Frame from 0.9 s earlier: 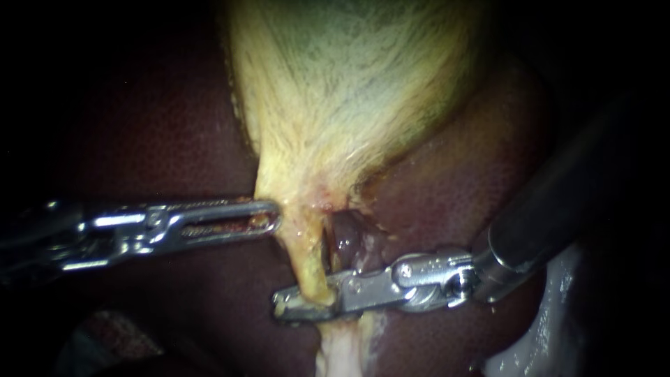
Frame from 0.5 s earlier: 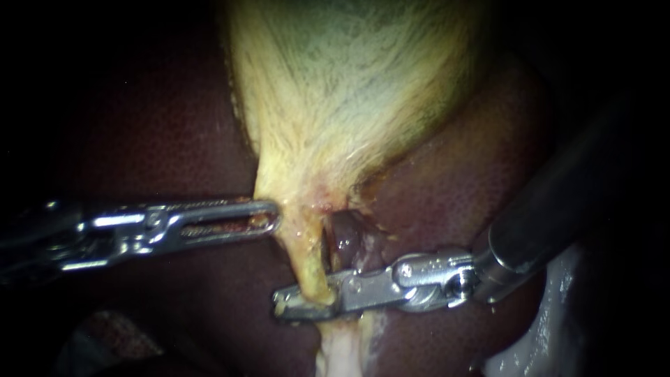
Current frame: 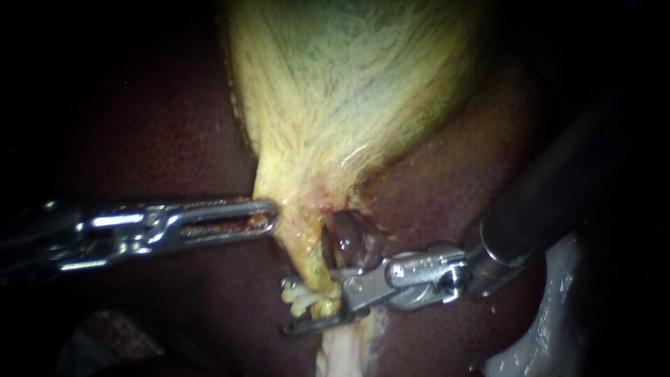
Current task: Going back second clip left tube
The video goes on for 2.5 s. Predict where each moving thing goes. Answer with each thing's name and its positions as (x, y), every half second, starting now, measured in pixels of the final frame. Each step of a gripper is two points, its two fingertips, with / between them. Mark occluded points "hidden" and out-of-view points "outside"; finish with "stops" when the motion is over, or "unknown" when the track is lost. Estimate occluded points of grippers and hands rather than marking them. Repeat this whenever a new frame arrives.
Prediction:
right gripper: (284, 282)/(285, 331) (287, 269)/(290, 324) (293, 264)/(293, 319) (334, 245)/(337, 304) (375, 226)/(381, 290) (400, 215)/(407, 281)

